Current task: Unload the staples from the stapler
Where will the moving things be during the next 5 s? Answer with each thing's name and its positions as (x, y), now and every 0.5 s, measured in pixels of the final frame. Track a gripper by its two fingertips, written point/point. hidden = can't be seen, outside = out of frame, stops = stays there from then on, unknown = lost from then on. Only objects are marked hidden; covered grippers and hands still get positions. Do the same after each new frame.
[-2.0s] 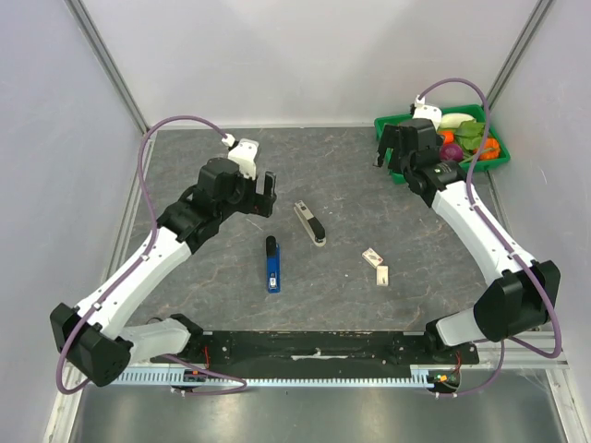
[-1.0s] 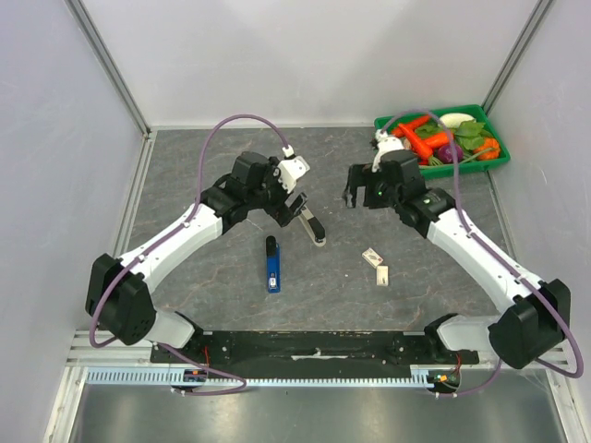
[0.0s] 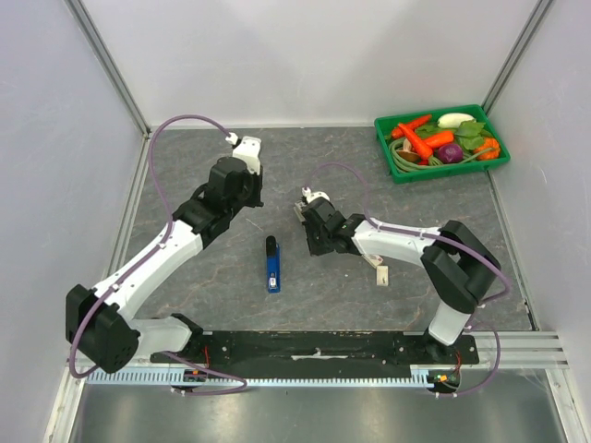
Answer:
beige and black stapler: (310, 223) (322, 210) (322, 199) (323, 198) (323, 198) (323, 198) (323, 198) (320, 201) (315, 246) (312, 253) (309, 256)
robot's left gripper: (261, 185)/(261, 185) (266, 207)/(266, 207) (292, 203)/(303, 208) (317, 183)/(329, 192) (326, 178)/(337, 191) (326, 188)/(334, 201) (328, 192)/(331, 197) (322, 190)/(324, 197) (319, 242)/(319, 250) (317, 248)/(316, 256) (316, 250)/(314, 259)
robot's right gripper: (313, 247)/(313, 247) (336, 215)/(336, 215) (338, 201)/(348, 200) (347, 199)/(371, 198) (353, 213)/(379, 210) (351, 219)/(376, 215) (352, 220)/(377, 216) (355, 211)/(380, 205) (341, 223)/(354, 205) (331, 258)/(337, 239) (330, 263)/(335, 244)

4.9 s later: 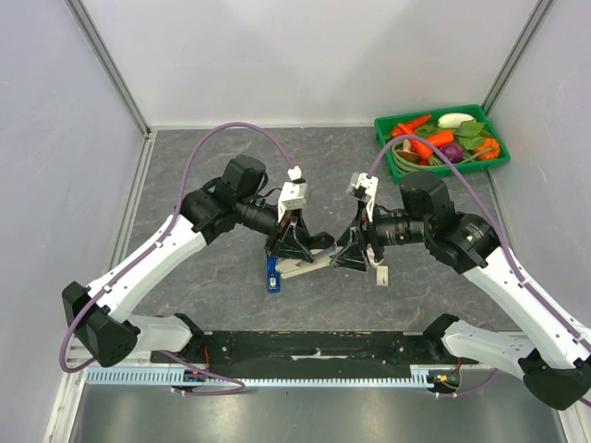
beige and black stapler: (309, 256) (309, 258) (309, 260) (307, 259) (307, 252) (303, 242) (302, 222) (304, 219) (303, 222) (303, 230) (307, 235)
robot's left gripper: (316, 250)/(314, 259) (316, 254)/(314, 262) (316, 256)/(314, 264) (319, 254)/(318, 262) (322, 235)/(321, 245) (320, 215)/(322, 224) (325, 178)/(328, 184) (322, 176)/(326, 181) (314, 177)/(319, 178) (315, 186)/(321, 186) (317, 195)/(325, 195)
robot's right gripper: (331, 263)/(336, 244) (329, 261)/(333, 244) (323, 260)/(325, 253) (326, 261)/(328, 254) (335, 264)/(336, 260) (326, 266)/(327, 263) (311, 270)/(312, 267) (309, 269)/(311, 267) (304, 274)/(306, 272) (299, 281)/(301, 279) (303, 283)/(305, 282)

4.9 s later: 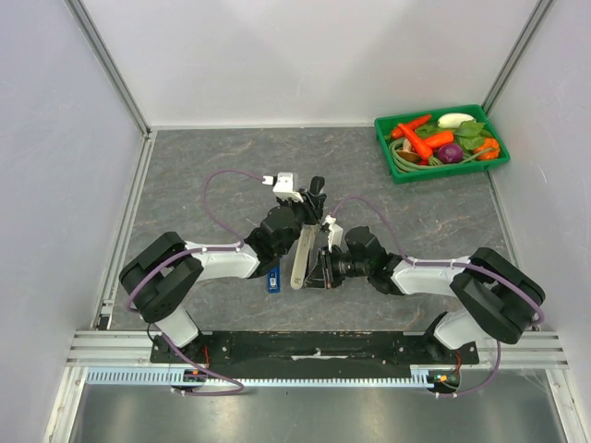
beige and black stapler: (307, 234) (309, 237) (310, 239) (320, 211) (313, 211) (296, 214) (290, 218) (290, 219) (293, 222) (296, 222) (297, 201)
robot's left gripper: (317, 194)/(324, 195) (317, 198)/(325, 199) (316, 199)/(324, 200) (324, 192)/(332, 193) (317, 192)/(325, 196) (287, 193)/(296, 197) (283, 196)/(292, 199) (283, 196)/(292, 199) (284, 206)/(293, 209) (292, 216)/(300, 220) (301, 203)/(309, 206)
robot's right gripper: (303, 283)/(305, 282) (303, 283)/(309, 281) (302, 284)/(312, 281) (310, 278)/(319, 274) (320, 237)/(331, 233) (332, 243)/(332, 243) (304, 258)/(304, 258) (300, 251)/(300, 251) (302, 237)/(302, 237) (300, 222)/(300, 222) (316, 220)/(316, 220)

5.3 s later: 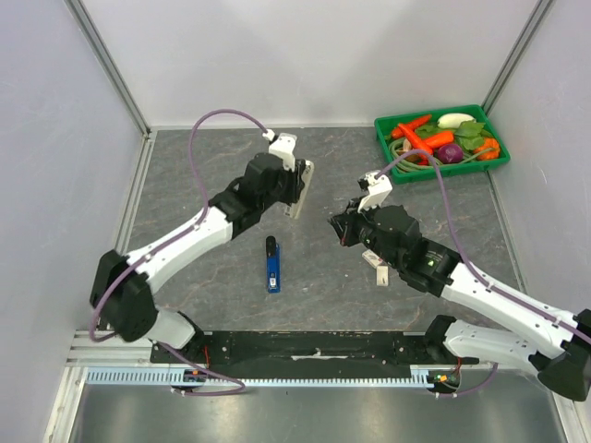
beige and black stapler: (297, 189) (267, 180) (244, 185) (240, 188) hidden (240, 188) stops
blue and black stapler: (272, 265) (272, 265) (272, 265) (272, 265) (272, 265) (272, 265) (272, 265) (272, 265) (272, 265) (275, 263) (286, 264)
robot's left gripper: (294, 181)/(302, 183) (262, 171)/(270, 171) (238, 180)/(245, 179) (231, 182)/(246, 181) (232, 167)/(259, 166) (262, 219)/(290, 225) (255, 239)/(283, 242) (258, 247)/(281, 249) (263, 245)/(277, 246) (273, 242)/(280, 243) (289, 234)/(296, 237)
robot's right gripper: (329, 217)/(329, 217) (335, 229)/(335, 229) (335, 235)/(336, 234) (326, 241)/(343, 234) (327, 234)/(356, 227) (333, 229)/(362, 226) (330, 232)/(359, 228) (328, 235)/(356, 231) (327, 236)/(355, 232) (327, 237)/(353, 232) (332, 240)/(357, 232)

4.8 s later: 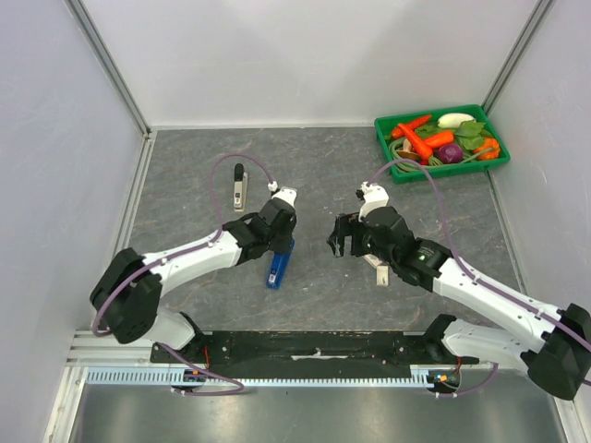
blue and black stapler: (280, 262) (296, 267) (307, 284) (307, 293) (307, 292) (302, 287) (291, 261) (295, 241) (294, 241) (289, 246) (286, 250)
robot's left gripper: (282, 238)/(289, 240) (306, 244)/(311, 248) (322, 263)/(323, 270) (323, 272)/(323, 279) (323, 273)/(322, 280) (319, 262)/(320, 269) (317, 215)/(321, 221) (315, 182)/(321, 185) (312, 182)/(319, 183) (305, 193)/(312, 193) (301, 197)/(308, 198)
robot's right gripper: (329, 239)/(355, 232) (330, 247)/(351, 235) (327, 262)/(338, 245) (325, 286)/(329, 267) (322, 283)/(322, 280) (321, 281)/(321, 278) (310, 286)/(311, 284) (299, 287)/(300, 286) (295, 289)/(296, 288) (284, 278)/(286, 277) (284, 277)/(286, 277)

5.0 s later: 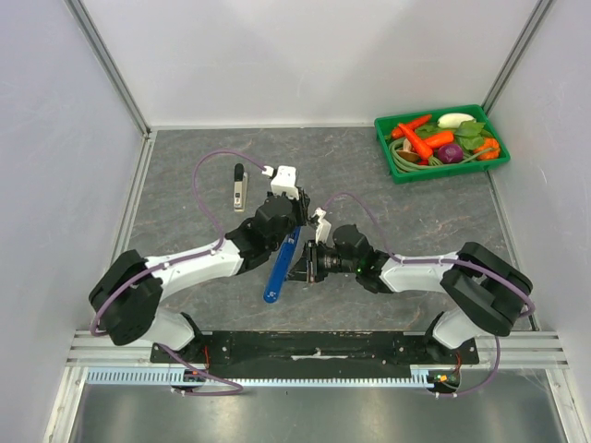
blue and black stapler: (286, 250) (287, 242) (294, 227) (297, 232) (296, 229) (296, 230) (301, 234) (304, 238) (306, 236) (304, 228) (283, 210)
robot's left gripper: (301, 198)/(308, 199) (302, 188)/(309, 190) (303, 186)/(311, 189) (305, 189)/(312, 192) (301, 186)/(309, 188) (299, 188)/(307, 190) (305, 202)/(312, 205) (311, 212)/(318, 215) (315, 210)/(321, 213) (312, 200)/(319, 202) (280, 187)/(287, 188)
robot's right gripper: (284, 276)/(286, 276) (285, 263)/(287, 262) (301, 245)/(307, 241) (322, 252)/(330, 247) (315, 279)/(316, 279) (303, 267)/(303, 267) (310, 242)/(310, 242) (315, 232)/(315, 232) (314, 240)/(314, 240) (320, 232)/(320, 232) (336, 246)/(338, 245)

